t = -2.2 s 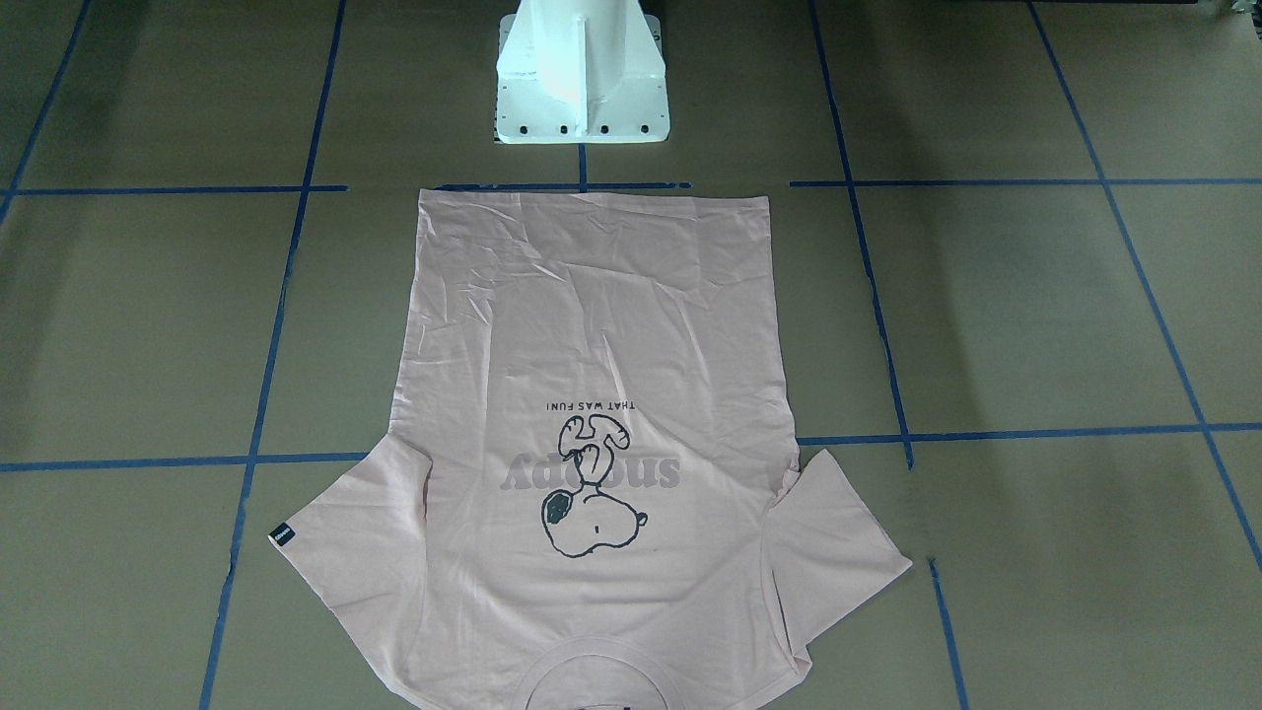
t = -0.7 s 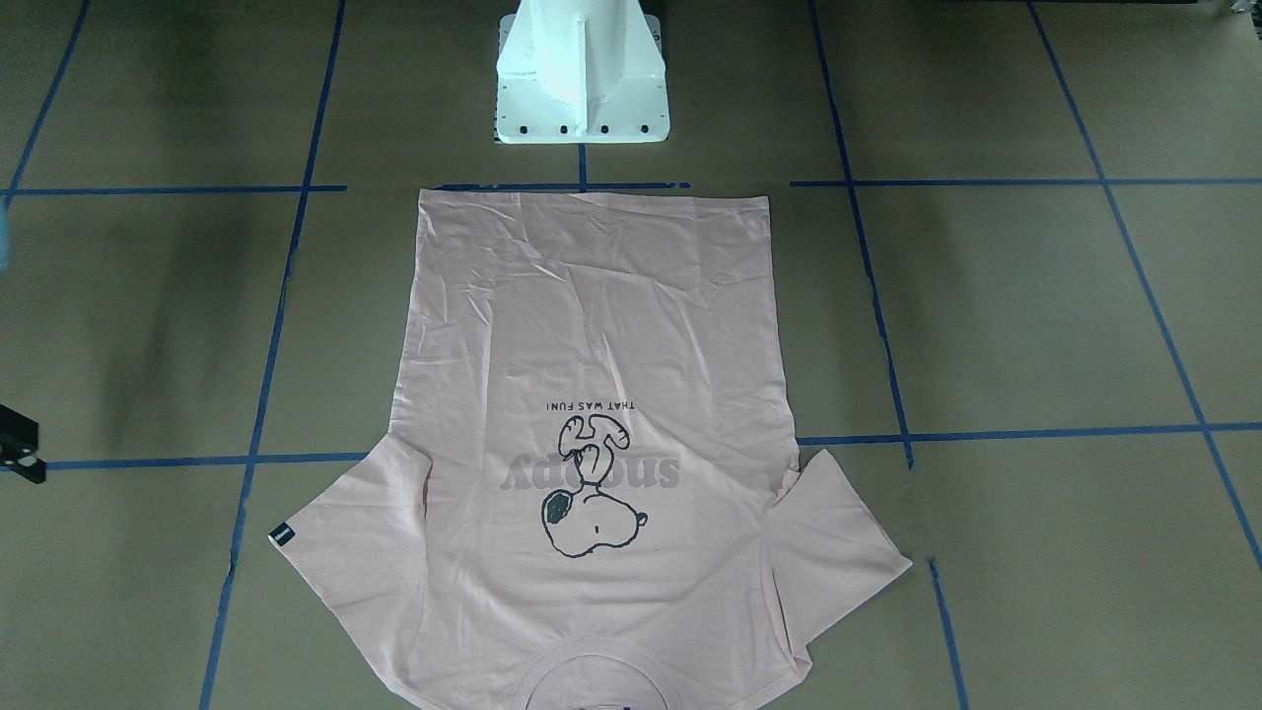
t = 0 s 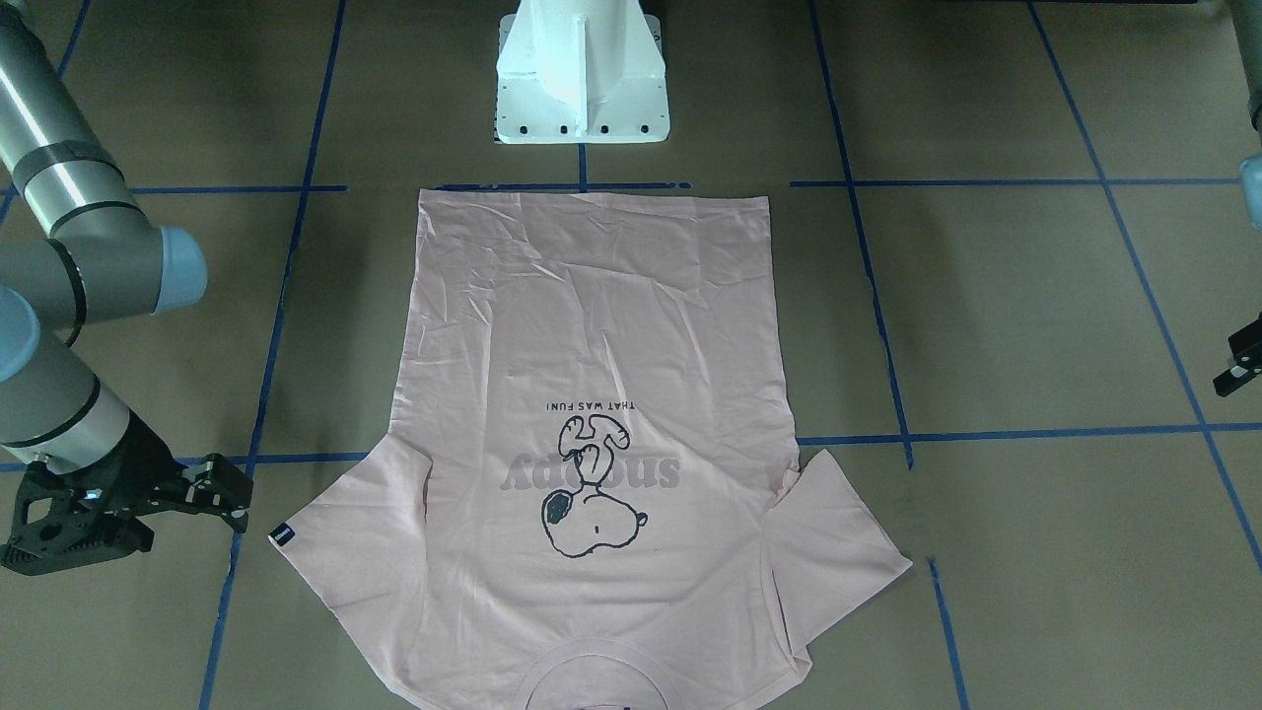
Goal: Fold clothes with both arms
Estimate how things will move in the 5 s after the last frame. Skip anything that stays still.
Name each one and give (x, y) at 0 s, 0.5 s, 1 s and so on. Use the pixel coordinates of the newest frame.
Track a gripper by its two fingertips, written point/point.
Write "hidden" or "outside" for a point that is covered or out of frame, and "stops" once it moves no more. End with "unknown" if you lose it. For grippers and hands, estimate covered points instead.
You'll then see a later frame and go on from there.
robot's left gripper: outside/(1222, 393) outside/(1215, 395) outside/(1214, 396) outside/(1215, 400) outside/(1216, 400) outside/(1216, 400) outside/(1216, 400) outside/(1217, 399) outside/(1217, 397) outside/(1208, 410) (1137, 477)/(1057, 463)
robot's right gripper: (230, 520)/(140, 541) (284, 530)/(203, 545) (310, 525)/(232, 540) (320, 521)/(243, 536) (314, 528)/(256, 540) (301, 542)/(290, 544) (336, 534)/(334, 534) (448, 523)/(447, 523) (503, 543)/(499, 544) (547, 513)/(488, 527) (497, 435)/(417, 440)

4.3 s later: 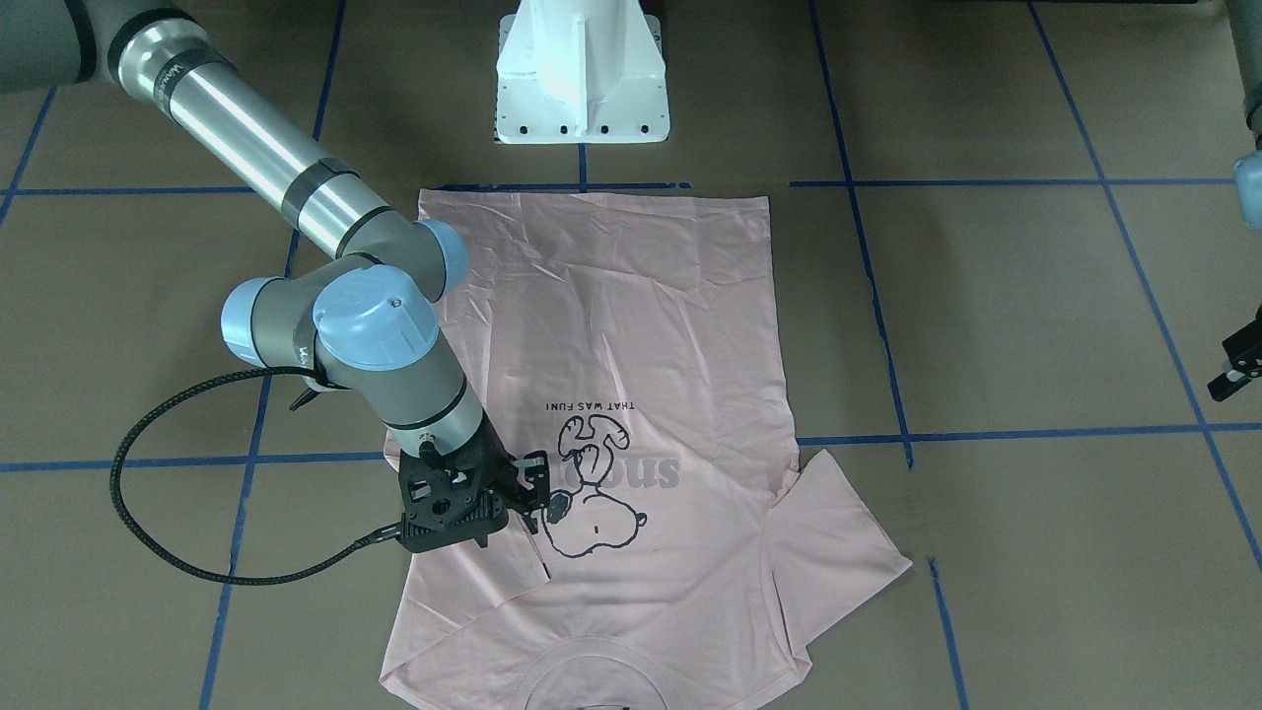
robot's left gripper: outside/(1216, 400) (1206, 469)/(1122, 448) (1002, 488)/(927, 486) (933, 515)/(862, 521) (929, 544)/(862, 551) (931, 556)/(871, 563) (923, 565)/(869, 571) (896, 573)/(893, 573) (879, 574)/(878, 574) (798, 545)/(797, 546) (676, 536)/(675, 536)
robot's right gripper: (531, 530)/(493, 540) (532, 458)/(455, 467) (412, 412)/(329, 417) (356, 408)/(272, 418) stops

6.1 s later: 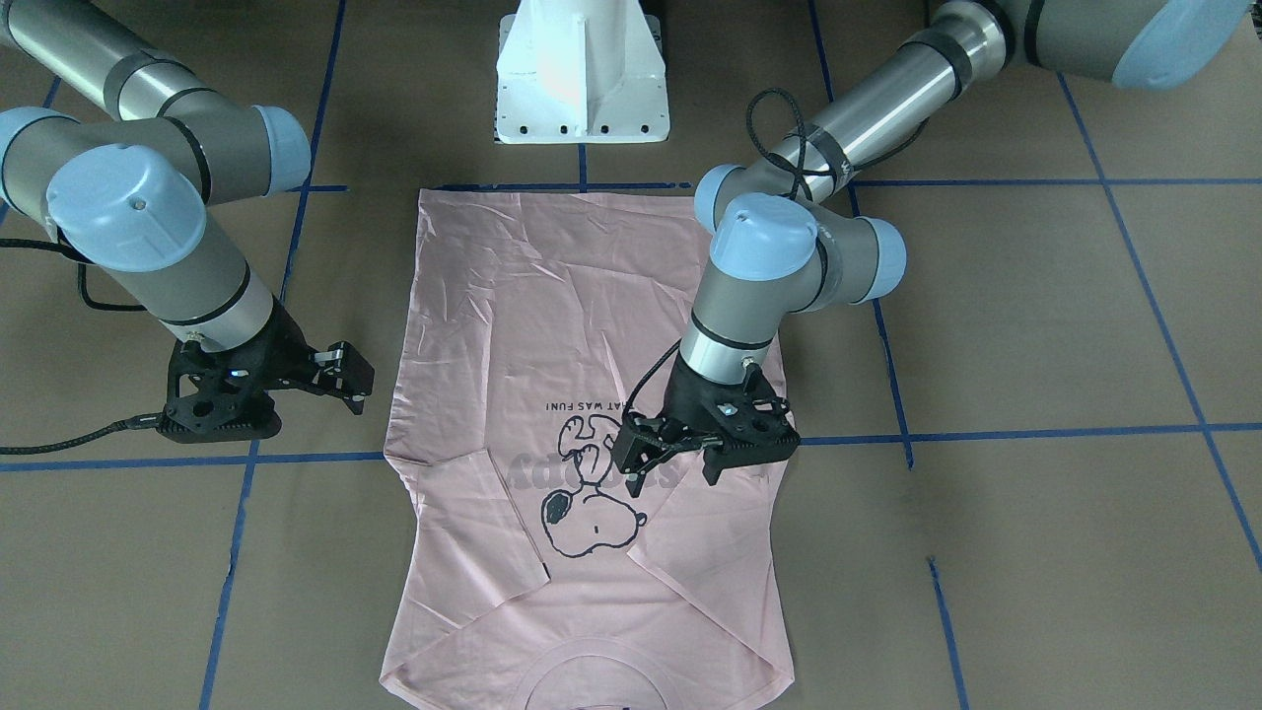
robot's left gripper: (700, 489)/(628, 500) (755, 402)/(685, 410) (803, 308)/(734, 314) (812, 297)/(743, 302) (811, 295)/(742, 299) stops
robot's right gripper: (356, 410)/(274, 417) (382, 357)/(305, 358) (432, 273)/(366, 271) (464, 221)/(403, 217) (460, 213)/(401, 209) (457, 209)/(397, 204) (457, 202)/(398, 197) (458, 200)/(402, 195) (445, 203)/(416, 201) (435, 203)/(427, 202) (434, 200)/(433, 200)

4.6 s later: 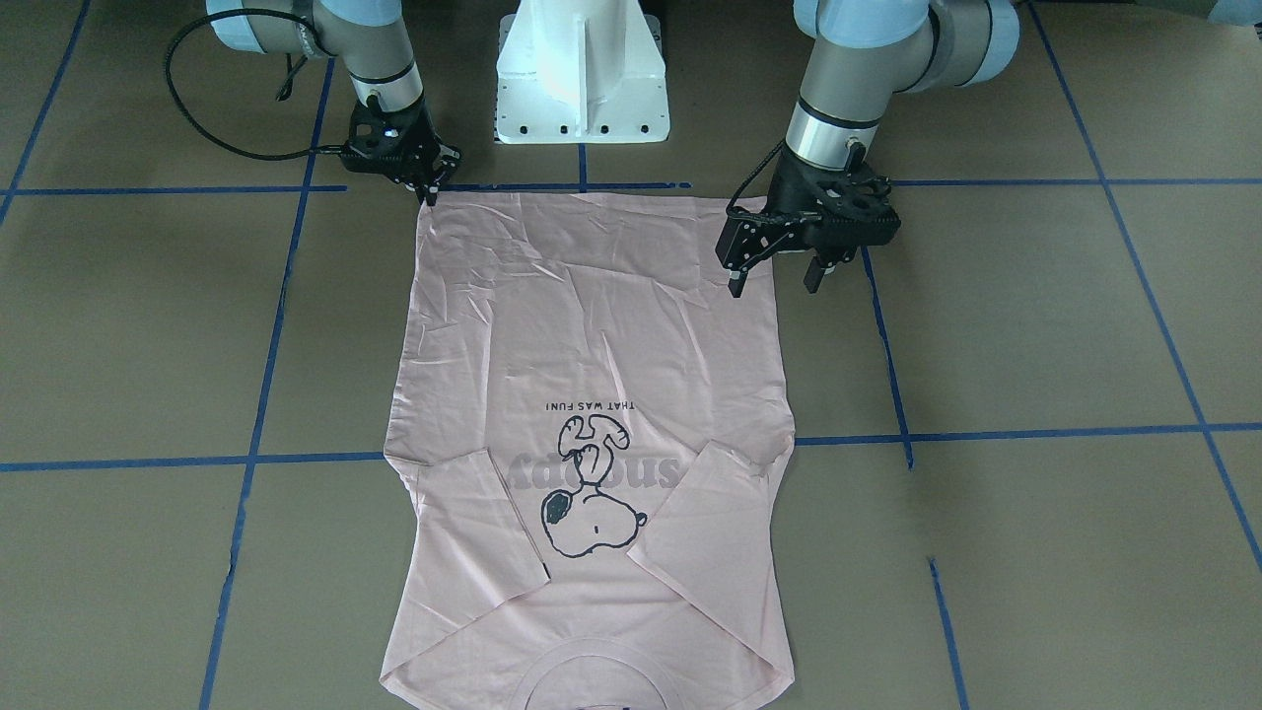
pink Snoopy T-shirt: (592, 467) (592, 467) (592, 467) (592, 467) (592, 467) (592, 467) (592, 467) (592, 466) (595, 461) (593, 442) (590, 413)
robot's left gripper: (805, 292)/(735, 295) (799, 284)/(731, 289) (785, 245)/(726, 257) (782, 219)/(728, 234) (785, 209)/(731, 224) (783, 204)/(730, 219) (784, 202)/(733, 216) (773, 207)/(741, 216) (761, 208)/(749, 211) (756, 199)/(755, 200) (752, 190)/(750, 190)

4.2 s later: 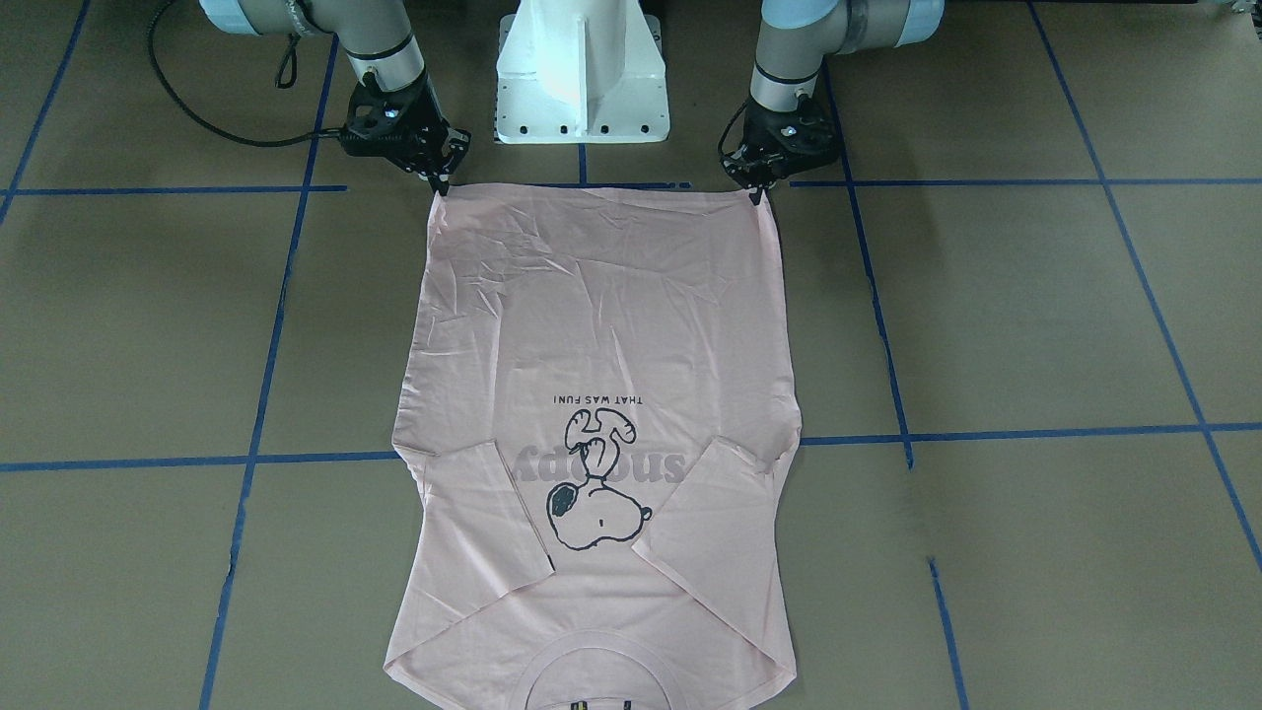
pink Snoopy T-shirt: (596, 460) (592, 430) (588, 401) (586, 381) (588, 383) (589, 384) (591, 396) (592, 411) (592, 419) stops
robot's left gripper: (756, 204)/(754, 205) (755, 197)/(754, 198) (749, 178)/(748, 178) (727, 98)/(726, 98) (724, 59)/(722, 59) (747, 155)/(746, 155) (774, 254)/(772, 254) (795, 368)/(793, 368) (816, 434)/(815, 434) (809, 456)/(807, 456) (801, 460)/(799, 461)
robot's right gripper: (445, 193)/(444, 193) (444, 193)/(443, 193) (430, 164)/(428, 164) (411, 95)/(410, 95) (404, 88)/(403, 88) (430, 177)/(428, 177) (393, 300)/(392, 301) (399, 404)/(397, 404) (377, 477)/(375, 477) (378, 507)/(377, 507) (387, 512)/(385, 512)

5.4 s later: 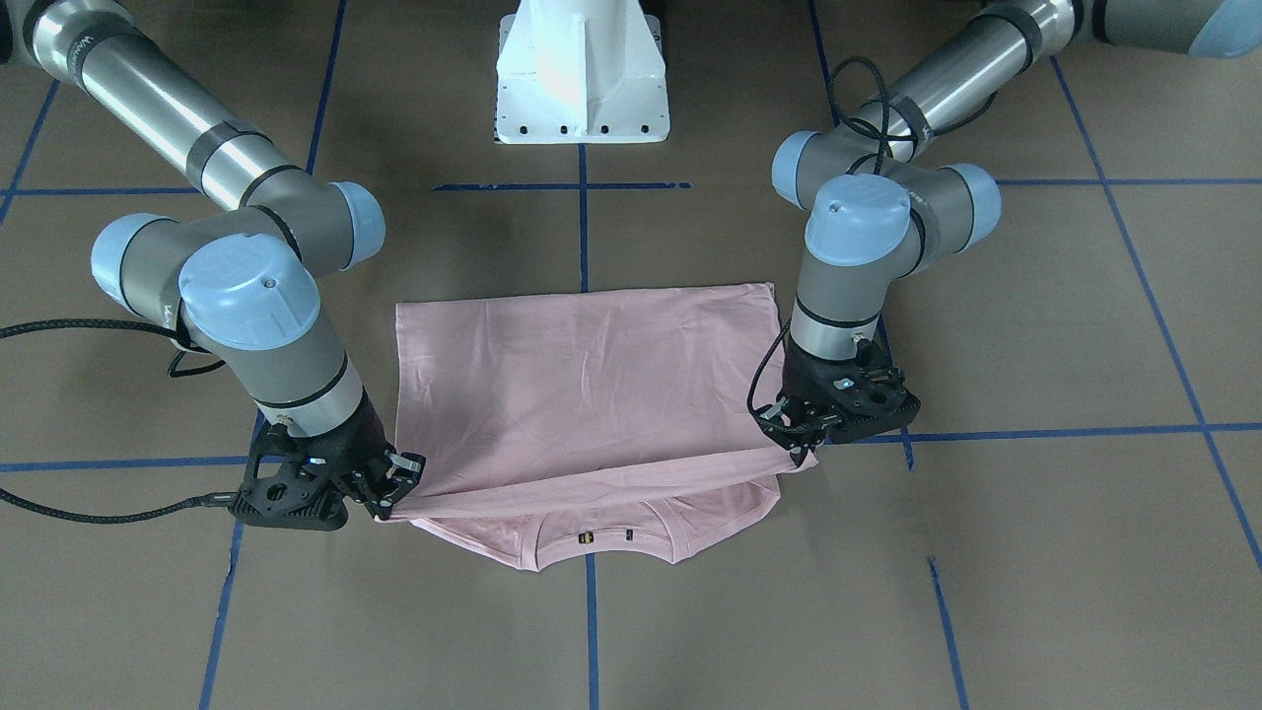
pink Snoopy T-shirt: (592, 422) (592, 422) (592, 422) (592, 422) (592, 422) (592, 422) (592, 422) (592, 422) (560, 383) (515, 327) (470, 271)
robot's left gripper: (799, 463)/(797, 463) (808, 463)/(786, 469) (828, 454)/(760, 472) (824, 448)/(755, 465) (824, 440)/(755, 455) (821, 437)/(752, 452) (821, 436)/(751, 450) (822, 437)/(752, 451) (821, 435)/(751, 449) (814, 426)/(743, 438) (798, 409)/(727, 419)
robot's right gripper: (387, 512)/(385, 512) (395, 513)/(382, 512) (427, 492)/(355, 491) (429, 394)/(359, 388) (449, 341)/(386, 332) (447, 324)/(385, 315) (441, 318)/(382, 309) (425, 320)/(402, 316) (408, 315)/(407, 314) (383, 232)/(382, 232) (376, 112)/(374, 112)

